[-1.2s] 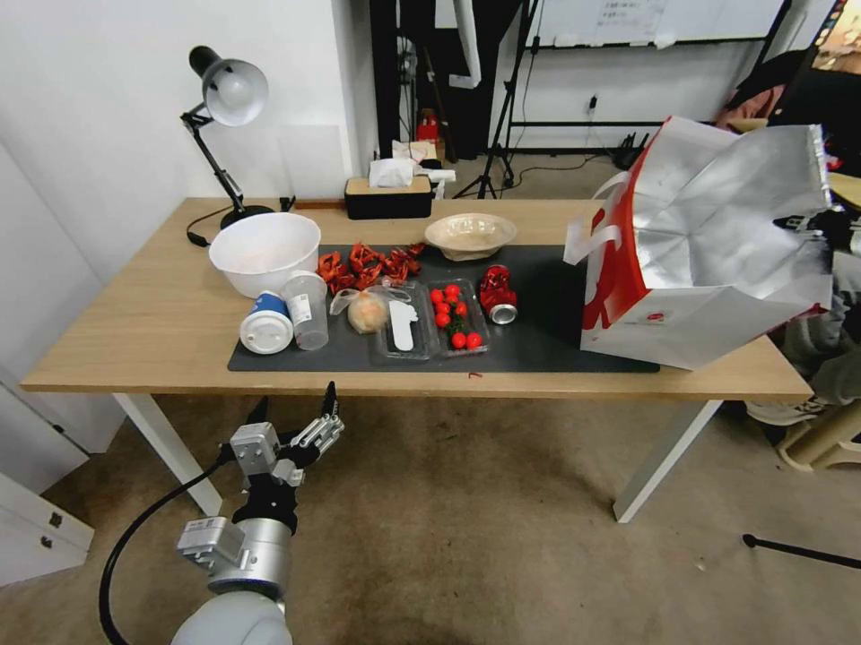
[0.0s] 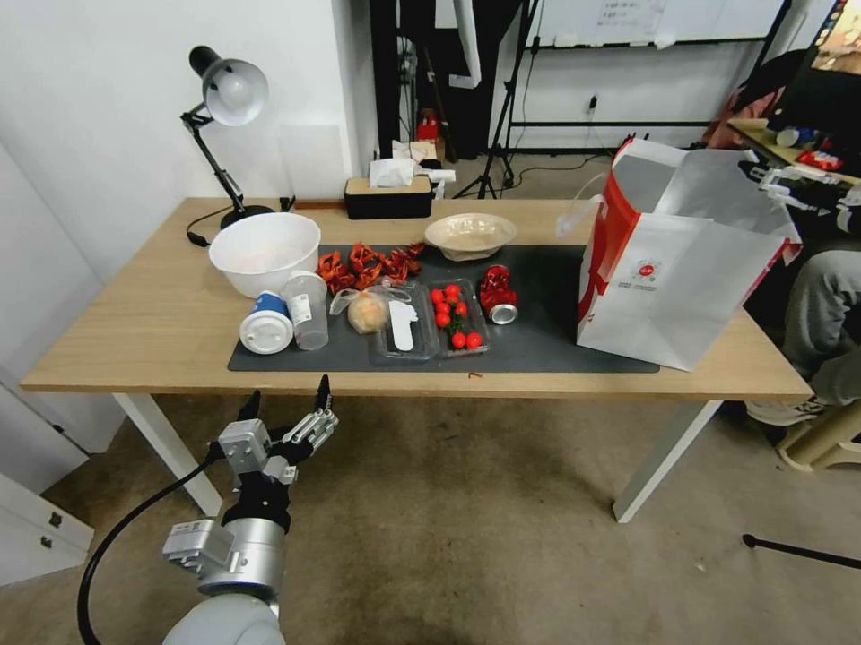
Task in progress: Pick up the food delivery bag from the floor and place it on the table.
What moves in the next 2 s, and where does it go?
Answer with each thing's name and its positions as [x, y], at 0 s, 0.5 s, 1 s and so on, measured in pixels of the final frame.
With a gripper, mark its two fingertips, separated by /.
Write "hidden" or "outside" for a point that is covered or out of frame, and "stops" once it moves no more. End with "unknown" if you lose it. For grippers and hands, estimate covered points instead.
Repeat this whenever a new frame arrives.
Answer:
robot's left gripper: [262, 391]/[327, 376] [267, 388]/[333, 378] [273, 390]/[339, 383] [274, 398]/[339, 392] [270, 404]/[336, 398]
robot's right gripper: [810, 174]/[744, 160] [740, 223]/[670, 238] [727, 365]/[661, 374] [674, 401]/[615, 406] [662, 402]/[605, 408]

